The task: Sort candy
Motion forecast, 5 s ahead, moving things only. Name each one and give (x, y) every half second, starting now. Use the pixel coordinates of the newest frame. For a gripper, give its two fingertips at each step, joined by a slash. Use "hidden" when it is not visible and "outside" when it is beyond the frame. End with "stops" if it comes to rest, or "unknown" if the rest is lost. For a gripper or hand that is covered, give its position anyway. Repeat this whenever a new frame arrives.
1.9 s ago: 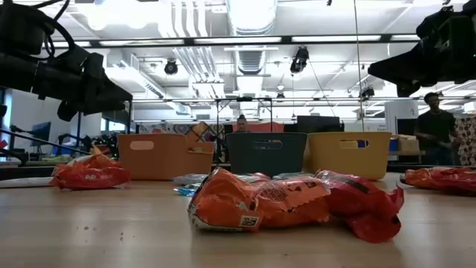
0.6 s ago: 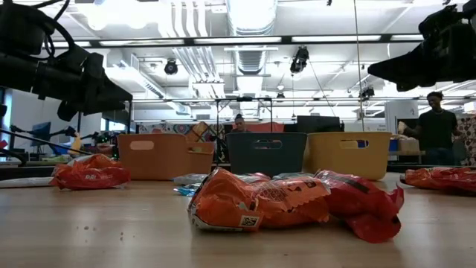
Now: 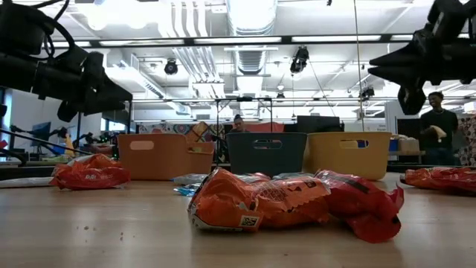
white wrapped candy bar: (28, 182) (28, 182) (28, 182) (28, 182) (28, 182) (28, 182) (28, 182) (27, 182) (26, 180) (48, 142) (116, 96)
robot's left gripper: (125, 105)/(132, 97) (138, 43)/(136, 22) (48, 72)/(62, 57) (10, 84)/(27, 69) (40, 119)/(26, 113) (20, 151)/(10, 152) (34, 167)/(27, 173) (31, 179)/(22, 189) (26, 183)/(26, 183) (38, 156)/(38, 156) (141, 51)/(141, 51)
robot's right gripper: (368, 73)/(368, 78) (369, 49)/(369, 54) (402, 73)/(404, 77) (385, 54)/(387, 58) (385, 59)/(387, 64) (385, 60)/(388, 64) (387, 59)/(389, 64) (388, 59)/(391, 63) (388, 59)/(391, 63) (388, 59)/(390, 63) (380, 51)/(382, 56)

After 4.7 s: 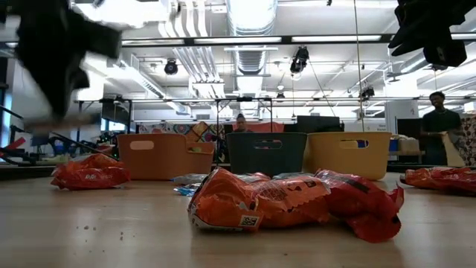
white wrapped candy bar: (59, 123) (154, 78) (173, 108) hidden hidden hidden hidden hidden hidden hidden hidden
orange candy packet: (431, 179) (431, 179) (431, 179) (431, 179) (431, 179) (431, 179) (431, 179) (428, 179) (413, 165) (348, 97) (321, 78)
robot's left gripper: (62, 112)/(62, 112) (173, 50)/(173, 50) (177, 109)/(177, 109) (173, 112)/(178, 110) (168, 61)/(171, 52) (147, 16)/(146, 5) (121, 26)/(120, 15) (133, 33)/(134, 24) (136, 37)/(137, 28) (138, 43)/(140, 34) (138, 52)/(141, 43)
robot's right gripper: (387, 58)/(390, 63) (379, 50)/(380, 55) (378, 51)/(380, 56) (379, 55)/(382, 59) (396, 55)/(400, 60) (444, 82)/(448, 84) (426, 104)/(445, 109) (432, 155)/(446, 153) (431, 178)/(432, 178) (352, 83)/(352, 83) (322, 86)/(322, 86)

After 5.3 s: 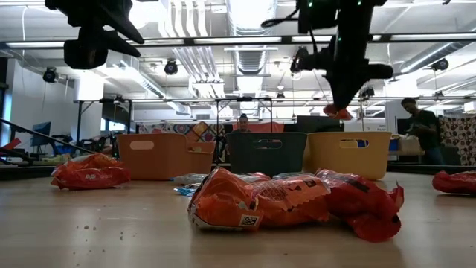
orange candy packet: (338, 112) (341, 124) (344, 134) (350, 142) hidden hidden hidden hidden hidden hidden hidden
red KitKat packet: (92, 177) (92, 177) (92, 177) (92, 177) (92, 177) (92, 177) (92, 177) (92, 177) (93, 177) (100, 145) (124, 61)
robot's left gripper: (138, 54)/(141, 45) (138, 54)/(141, 45) (138, 54)/(142, 45) (138, 54)/(142, 45) (132, 54)/(135, 45) (77, 66)/(79, 55) (71, 132)/(85, 119) (69, 167)/(84, 166) (64, 185)/(76, 187) (61, 177)/(62, 177) (108, 66)/(108, 65)
robot's right gripper: (340, 112)/(341, 112) (343, 124)/(343, 124) (345, 134)/(345, 134) (347, 138)/(347, 138) (339, 138)/(353, 136) (318, 99)/(335, 102) (305, 88)/(321, 93) (305, 88)/(321, 93) (305, 88)/(321, 93) (305, 88)/(321, 93) (290, 77)/(302, 86)

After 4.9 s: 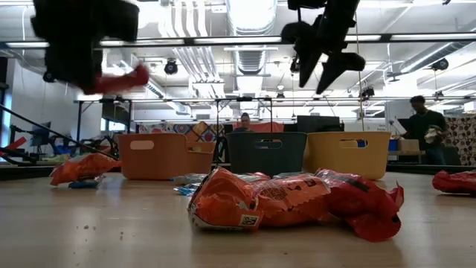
red KitKat packet: (115, 81) (144, 21) hidden hidden hidden hidden hidden hidden hidden (172, 13) (175, 12)
robot's left gripper: (90, 90)/(90, 89) (150, 4)/(150, 3) outside outside outside outside outside outside outside (163, 22)/(163, 21) (165, 20)/(166, 19)
robot's right gripper: (302, 86)/(316, 92) outside outside outside outside outside outside outside outside outside outside/(195, 9)

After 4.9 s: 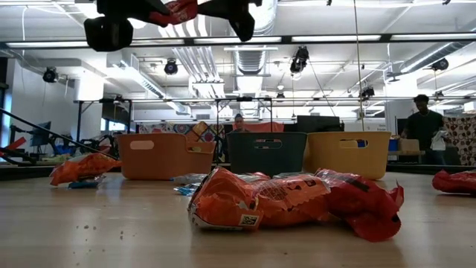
red KitKat packet: (174, 12) (180, 12) (193, 14) (197, 10) (204, 21) (234, 72) (254, 108) (270, 136) (270, 135) (267, 131) (261, 124)
robot's left gripper: (165, 20)/(165, 19) (172, 22)/(172, 21) (186, 24)/(187, 23) (190, 20)/(190, 19) (189, 23)/(191, 16) (150, 64)/(158, 41) (90, 100)/(98, 88) (71, 118)/(80, 111) (64, 146)/(75, 146) (92, 123)/(104, 118) (92, 123)/(104, 117)
robot's right gripper: outside/(196, 9) outside/(195, 9) outside/(196, 11) outside/(195, 7) (195, 3)/(195, 4) (246, 88)/(246, 88) (265, 132)/(266, 133) (263, 133)/(264, 133) (262, 132)/(263, 133) (260, 131)/(261, 131) (255, 129)/(256, 129)

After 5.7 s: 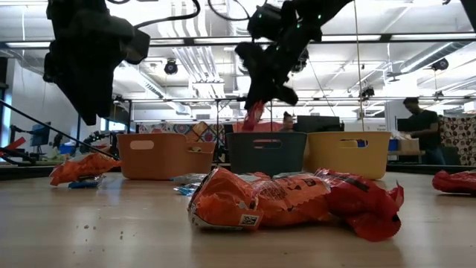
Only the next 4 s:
red KitKat packet: (254, 115) (255, 102) hidden hidden hidden hidden hidden hidden hidden
robot's left gripper: (90, 123)/(102, 117) (96, 116)/(107, 109) (97, 116)/(108, 109) (86, 117)/(95, 112) (93, 137)/(101, 140) (91, 165)/(95, 174) (100, 149)/(100, 150) (154, 37)/(154, 37) outside
robot's right gripper: (248, 107)/(249, 108) (245, 84)/(246, 85) (252, 113)/(262, 118) (268, 34)/(279, 55) outside/(296, 21) outside/(298, 18) outside/(295, 25) outside outside

